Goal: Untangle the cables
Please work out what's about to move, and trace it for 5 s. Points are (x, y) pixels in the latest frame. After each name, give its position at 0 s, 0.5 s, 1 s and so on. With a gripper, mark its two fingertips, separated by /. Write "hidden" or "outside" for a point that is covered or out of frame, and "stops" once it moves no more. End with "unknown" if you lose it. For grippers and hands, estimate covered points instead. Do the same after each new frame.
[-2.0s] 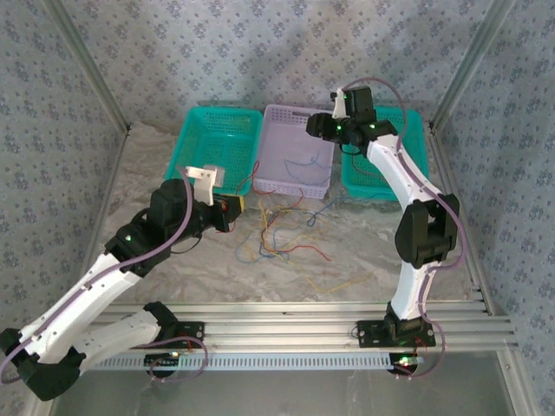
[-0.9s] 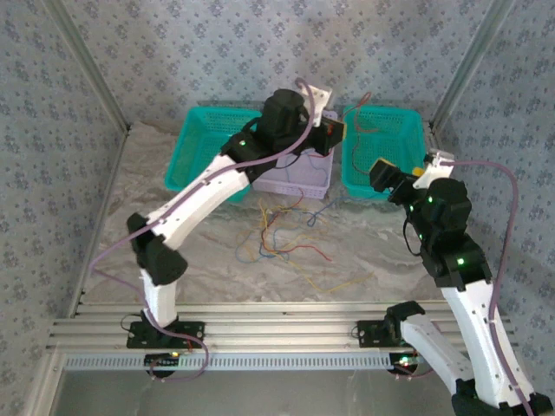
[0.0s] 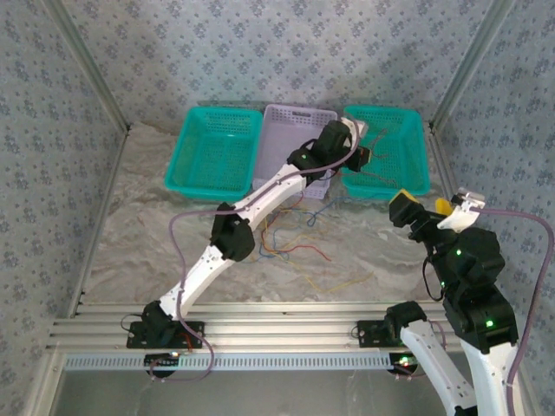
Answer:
red cable: (373, 149) (385, 158) (387, 161) (389, 165) stops
yellow cable: (316, 273) (316, 273) (316, 273) (316, 273) (316, 273) (316, 273) (316, 273) (316, 275) (313, 264) (312, 247) (325, 230)
orange-yellow cable: (263, 231) (263, 231) (263, 231) (263, 231) (263, 231) (263, 231) (263, 231) (263, 231) (263, 230) (263, 226) (263, 219)
dark blue cable: (297, 224) (297, 224) (297, 224) (297, 224) (297, 224) (297, 224) (297, 224) (297, 224) (297, 223) (301, 222) (308, 218)
red cable: (288, 232) (288, 232) (288, 232) (288, 232) (288, 232) (288, 232) (288, 232) (288, 232) (289, 232) (294, 231) (306, 227)
yellow cable: (289, 228) (289, 228) (289, 228) (289, 228) (289, 228) (289, 228) (289, 228) (289, 228) (289, 227) (291, 222) (297, 214)
robot's left gripper: (368, 154)/(368, 154) (375, 165)/(377, 166) (365, 168)/(384, 173) (371, 135)/(396, 143) (331, 105)/(361, 113) (265, 174)/(296, 181) (233, 221)/(263, 223) (236, 242)/(264, 241) (240, 252)/(266, 250) (241, 252)/(254, 252) (249, 250)/(249, 250)
robot's right gripper: (401, 191)/(436, 200) (393, 195)/(427, 203) (391, 196)/(424, 204) (387, 196)/(420, 204) (355, 209)/(383, 219) (314, 229)/(341, 230) (294, 266)/(316, 260) (296, 282)/(305, 277) (299, 262)/(300, 262) (307, 241)/(308, 241) (321, 221)/(321, 221)

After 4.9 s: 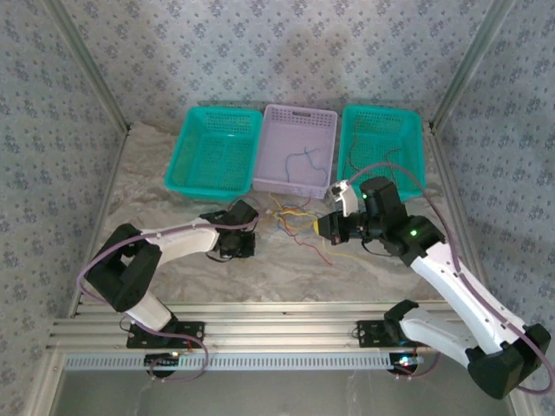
yellow cable: (317, 234) (352, 213) (367, 193) (353, 158) (287, 135) (238, 105) (217, 126) (223, 140) (226, 146) (225, 149) (225, 151)
orange-yellow cable: (265, 220) (254, 214) (237, 212) (232, 212) (228, 210) stops
light blue cable: (266, 236) (255, 233) (244, 244) (234, 247) (226, 245) stops
dark blue cable: (305, 219) (319, 217) (322, 223) (317, 231) stops
red cable: (300, 229) (326, 216) (340, 198) (349, 205) stops
yellow cable: (294, 217) (311, 203) (322, 196) (316, 204) stops
robot's left gripper: (246, 251)/(247, 251) (233, 236)/(234, 235) (210, 231)/(210, 230) (207, 228)/(208, 228) (203, 225)/(204, 225) (200, 228)/(200, 228) stops
robot's right gripper: (315, 225)/(315, 225) (355, 201)/(355, 201) (375, 193)/(375, 193) (368, 175)/(368, 175) (291, 130)/(291, 130) (236, 98)/(236, 98) (216, 126)/(216, 126) (224, 138)/(224, 138) (234, 156)/(234, 157) (234, 161)/(234, 161) (226, 157)/(235, 160)

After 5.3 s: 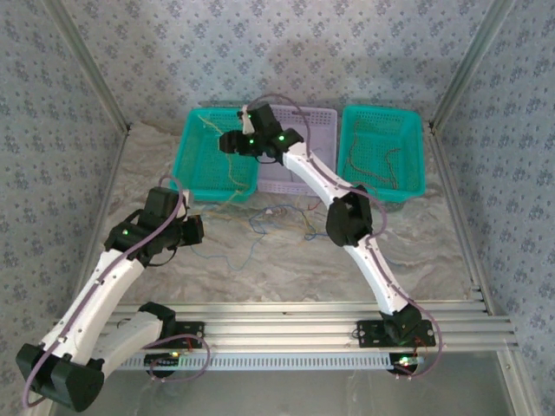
orange-yellow cable: (225, 211) (228, 211) (239, 211) (242, 207) (244, 203) (264, 198) (298, 193) (311, 184) (297, 167) (282, 150) (271, 154)
light blue cable: (223, 246) (226, 249) (238, 252) (242, 246) (246, 241) (248, 245) (248, 257) (251, 265) (255, 267) (259, 269) (262, 270)
robot's left gripper: (199, 229)/(200, 229) (207, 229)/(207, 229) (223, 229)/(223, 229) (225, 230)/(226, 230) (225, 230)/(225, 230) (222, 212)/(222, 212) (221, 212)/(229, 211) (219, 226)/(234, 223) (232, 243)/(247, 241) (238, 258)/(254, 257) (238, 275)/(255, 276)
robot's right gripper: (221, 145)/(235, 147) (252, 142)/(268, 135) (245, 227)/(259, 215) (236, 223)/(249, 209) (264, 193)/(264, 192) (305, 180)/(305, 180) (330, 175)/(330, 175) (341, 168)/(342, 168) (339, 111)/(339, 111) (297, 97)/(297, 97) (292, 96)/(293, 96)

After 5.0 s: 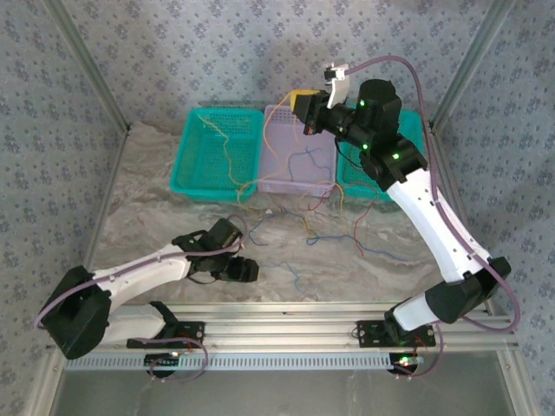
orange-yellow cable: (271, 154) (285, 151) (303, 156) (342, 190) (364, 207) (372, 214) (364, 219) (364, 220) (362, 216) (359, 216) (357, 220)
light blue cable: (262, 270) (259, 265) (259, 244) (260, 194) (288, 135) (298, 90) (297, 99) (286, 144) (280, 134) (285, 104) (294, 84)
dark blue cable: (314, 236) (314, 236) (314, 236) (314, 236) (318, 234) (327, 228) (330, 217) stops
robot's left gripper: (238, 274)/(255, 275) (245, 276)/(247, 276) (248, 253)/(248, 253) (252, 203)/(252, 203) (274, 110)/(275, 110) (289, 59)/(289, 59) (292, 76)/(292, 76) (279, 152)/(280, 152) (261, 141)/(261, 141) (264, 69)/(264, 69) (278, 49)/(278, 49)
robot's right gripper: (292, 96)/(293, 96) (291, 97)/(291, 97) (314, 112)/(314, 112) (377, 133)/(378, 133) (402, 154)/(402, 154) (407, 164)/(407, 164) (398, 168)/(398, 168) (396, 169)/(396, 169) (393, 169)/(393, 169) (389, 169)/(389, 169) (383, 173)/(383, 173)

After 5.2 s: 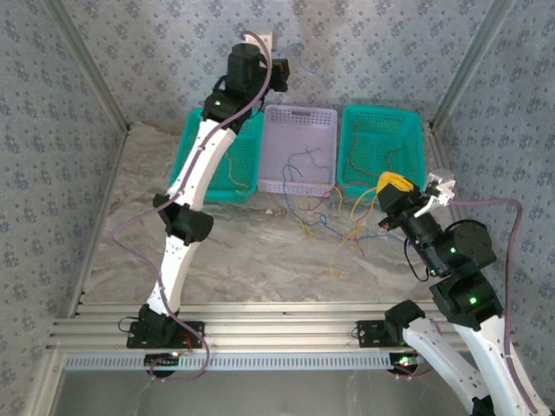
orange-yellow cable: (356, 222) (356, 225) (355, 225) (335, 195) (295, 153) (255, 136) (226, 135) (227, 144) (227, 154) (228, 160) (230, 160)
light blue cable: (298, 76) (299, 123) (298, 155) stops
robot's left gripper: (284, 62)/(284, 62) (308, 118)/(310, 118) (300, 128)/(312, 129) (269, 90)/(294, 90) (215, 137)/(248, 135) (166, 177)/(201, 172) (158, 194)/(194, 188) (158, 194)/(194, 188) (158, 194)/(194, 188) (160, 195)/(195, 189) (187, 202)/(220, 198)
robot's right gripper: (382, 175)/(382, 174) (384, 177)/(384, 177) (383, 177)/(383, 177) (356, 153)/(356, 153) (312, 94)/(312, 94) (250, 58)/(250, 58) (231, 100)/(231, 100) (224, 132)/(224, 132) (224, 135)/(230, 135) (219, 115)/(232, 110) (287, 154)/(305, 147)

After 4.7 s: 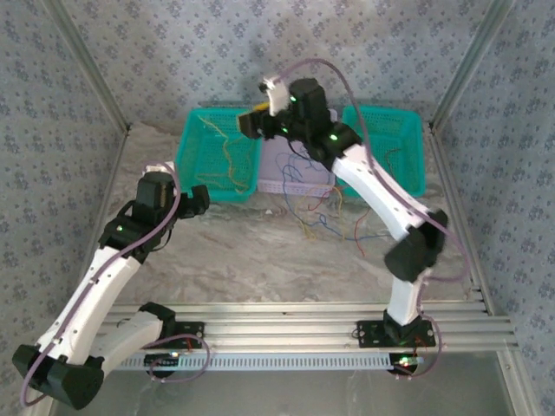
dark blue cable: (330, 216) (330, 216) (330, 216) (329, 218) (327, 218) (318, 223) (309, 231) (307, 234) stops
red cable: (349, 205) (349, 205) (349, 205) (349, 206) (346, 211) (330, 222) (314, 237) (306, 244) stops
yellow cable: (315, 209) (315, 209) (315, 209) (313, 211) (312, 211) (306, 217) (300, 219) (307, 220) stops
robot's left gripper: (165, 196)/(200, 190) (207, 210)/(239, 207) (231, 218)/(262, 218) (231, 225)/(262, 224) (230, 228)/(261, 227) (231, 230)/(261, 228) (232, 230)/(263, 229) (234, 231)/(264, 230) (250, 235)/(279, 236) (264, 243)/(284, 244) (274, 244)/(282, 245)
robot's right gripper: (239, 118)/(255, 111) (306, 189)/(323, 184) (327, 200)/(345, 201) (313, 202)/(328, 203) (315, 200)/(316, 200) (307, 213)/(307, 213) (286, 227)/(289, 226) (298, 218)/(309, 216) (310, 234)/(322, 233) (308, 234)/(317, 234) (310, 232)/(313, 232)

